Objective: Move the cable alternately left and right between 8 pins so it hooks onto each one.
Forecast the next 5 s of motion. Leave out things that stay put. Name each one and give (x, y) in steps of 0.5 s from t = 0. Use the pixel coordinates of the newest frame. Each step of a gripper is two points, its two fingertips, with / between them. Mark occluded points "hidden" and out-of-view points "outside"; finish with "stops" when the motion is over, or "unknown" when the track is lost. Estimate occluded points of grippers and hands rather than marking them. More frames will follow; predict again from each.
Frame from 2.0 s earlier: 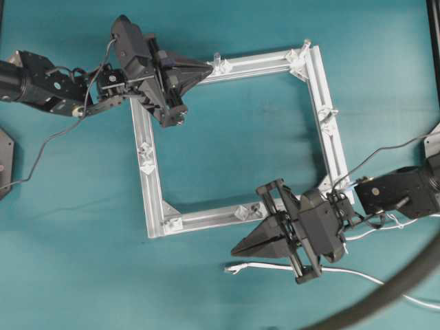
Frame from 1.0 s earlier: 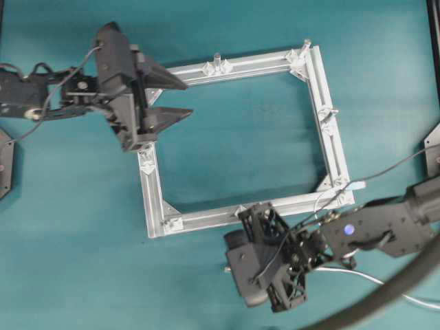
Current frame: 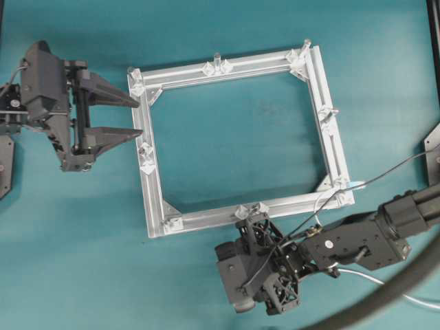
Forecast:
white cable: (356, 253) (356, 253) (363, 248) (370, 243) (364, 240) (356, 239) (346, 240) (338, 238) (332, 235) (322, 233) (315, 232)
left gripper: (139, 105)/(143, 131) (121, 105)/(124, 133) (99, 109)/(102, 137) (77, 113)/(80, 141) (65, 115)/(67, 143) (58, 118)/(59, 147) (58, 121)/(59, 149) stops
right gripper: (245, 261)/(247, 268) (244, 262)/(246, 265) (266, 233)/(267, 236) (289, 204)/(288, 206) (268, 192)/(267, 194) (246, 189)/(244, 192) (229, 206)/(228, 208) (220, 226)/(220, 229) (217, 251)/(217, 253) (183, 262)/(183, 264) (159, 254)/(158, 257)

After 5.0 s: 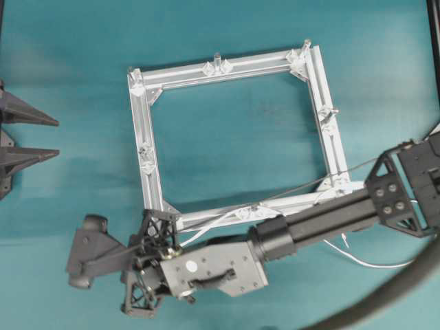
white cable: (315, 232) (310, 229) (305, 225) (300, 220) (288, 211) (276, 205) (265, 200) (256, 199) (247, 200) (241, 198) (239, 196)
right gripper: (158, 254)/(157, 256) (156, 233)/(155, 236) (154, 213)/(152, 215) (169, 189)/(167, 191) (177, 159)/(175, 161) (168, 134)/(166, 136) (150, 114)/(148, 116) (136, 99)/(134, 101) (132, 84)/(130, 86) (140, 74)/(138, 76) (152, 76)/(150, 78)

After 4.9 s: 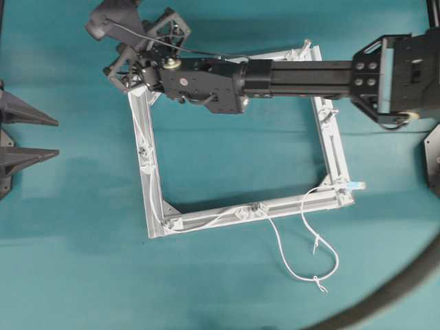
white cable: (239, 197) (238, 194) (233, 188) (230, 185) (229, 182) (223, 169) (220, 160) (218, 151) (215, 141) (218, 138) (220, 136)
right gripper: (151, 73)/(148, 75) (159, 87)/(157, 89) (177, 99)/(175, 101) (176, 114)/(174, 116) (190, 116)/(188, 118) (231, 107)/(229, 109) (265, 109)/(263, 111) (285, 89)/(283, 91) (306, 69)/(304, 71) (314, 46)/(312, 48) (319, 37)/(317, 39)

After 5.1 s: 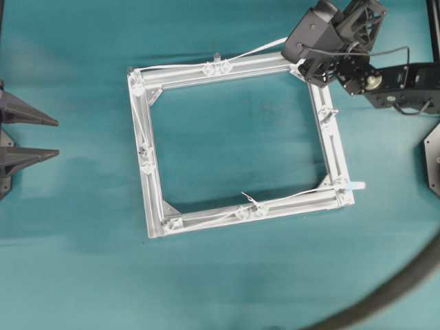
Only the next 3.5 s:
right gripper: (320, 36)/(318, 39) (320, 44)/(318, 47) (323, 48)/(321, 50) (321, 54)/(319, 55) (318, 59)/(316, 60) (320, 65)/(313, 66) (321, 70)/(314, 72) (319, 76)/(318, 80)

